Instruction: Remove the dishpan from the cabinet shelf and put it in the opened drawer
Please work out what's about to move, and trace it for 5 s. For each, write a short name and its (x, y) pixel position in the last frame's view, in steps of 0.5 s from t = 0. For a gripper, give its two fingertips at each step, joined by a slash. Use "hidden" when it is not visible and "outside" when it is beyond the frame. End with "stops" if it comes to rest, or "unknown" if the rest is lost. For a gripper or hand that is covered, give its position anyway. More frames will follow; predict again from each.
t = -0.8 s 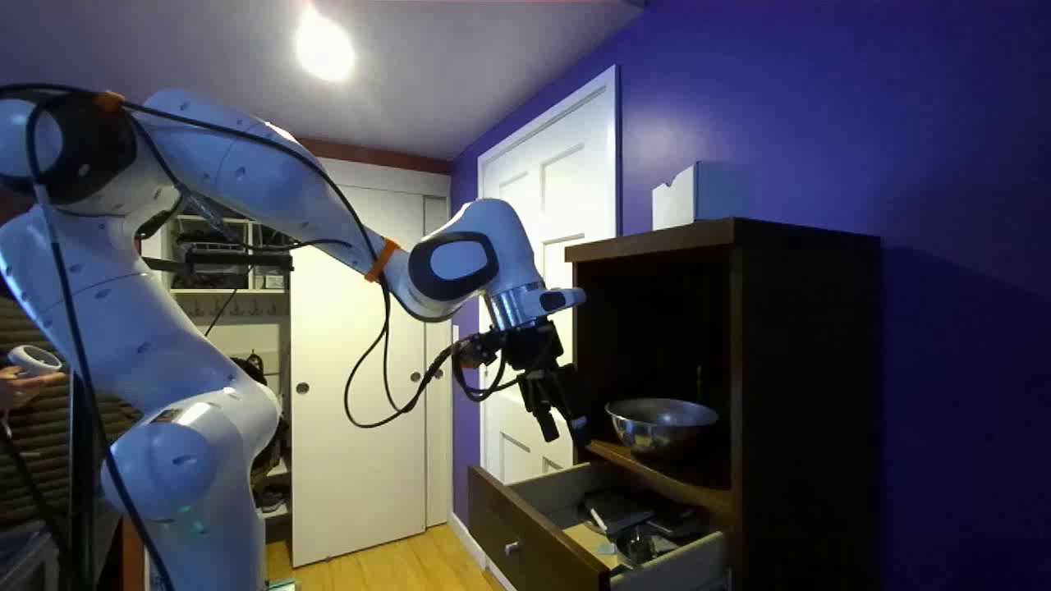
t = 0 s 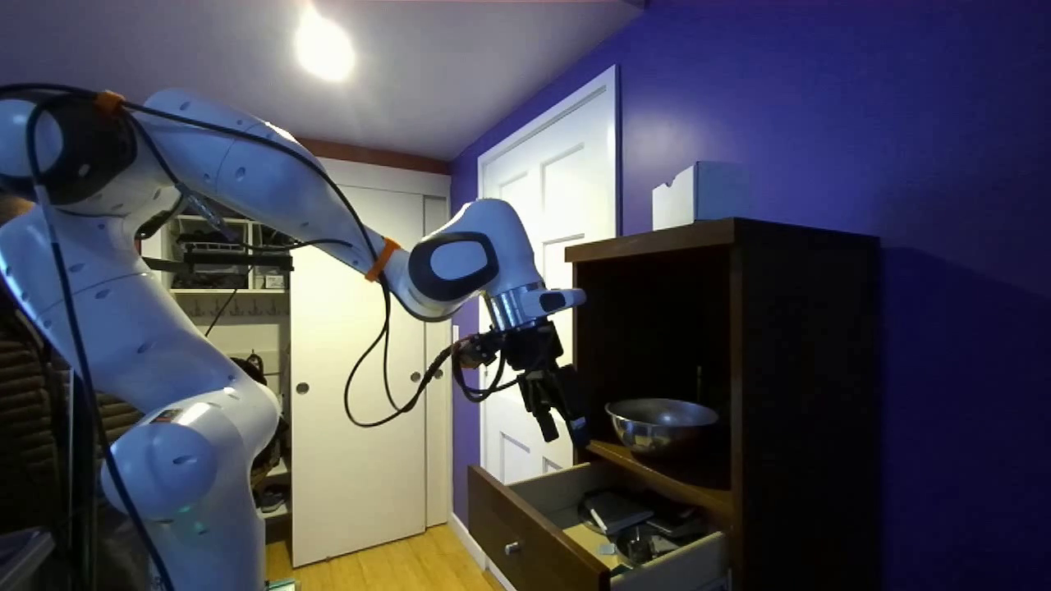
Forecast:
stainless steel dishpan: (662, 427) (662, 427) (662, 427) (662, 427) (662, 427) (662, 427) (654, 419) (660, 419) (643, 433) (584, 444) (544, 454)
gripper: (583, 446)/(555, 440) (597, 414)/(586, 402) (609, 439)/(614, 418) (607, 447)/(621, 418) (615, 446)/(632, 408) (605, 439)/(615, 411) (622, 438)/(625, 429) (640, 444)/(641, 442) (626, 463)/(627, 460) (572, 457)/(573, 455) (536, 472)/(536, 469)

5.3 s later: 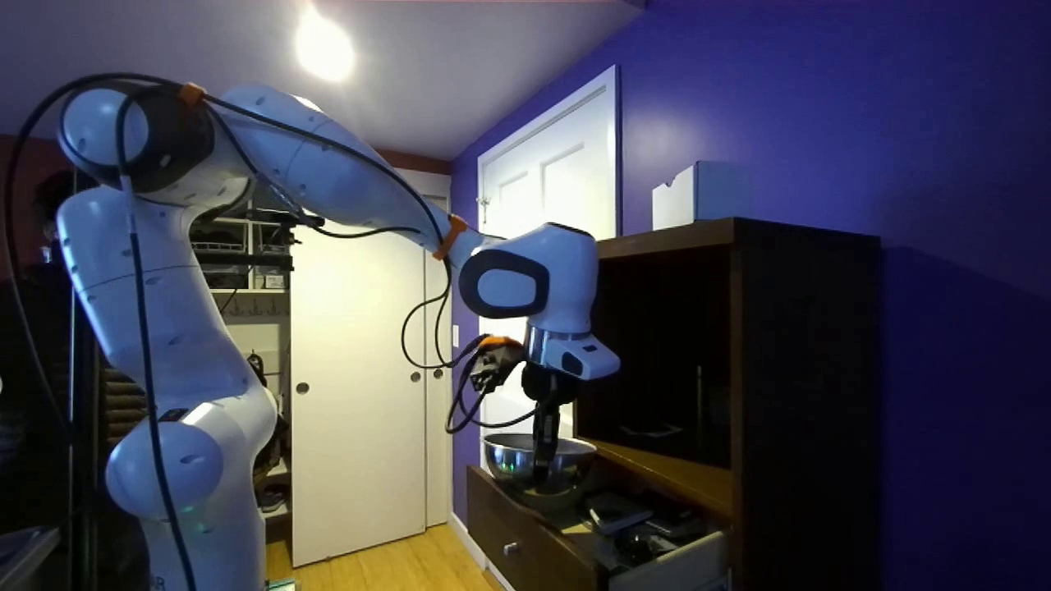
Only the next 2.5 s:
stainless steel dishpan: (539, 463) (552, 470) (566, 479) (577, 497) (565, 509) (565, 509)
gripper: (539, 478)/(539, 476) (543, 477)/(543, 475) (567, 482)/(568, 481) (576, 513)/(575, 508) (573, 518)/(569, 492) (587, 452)/(582, 418)

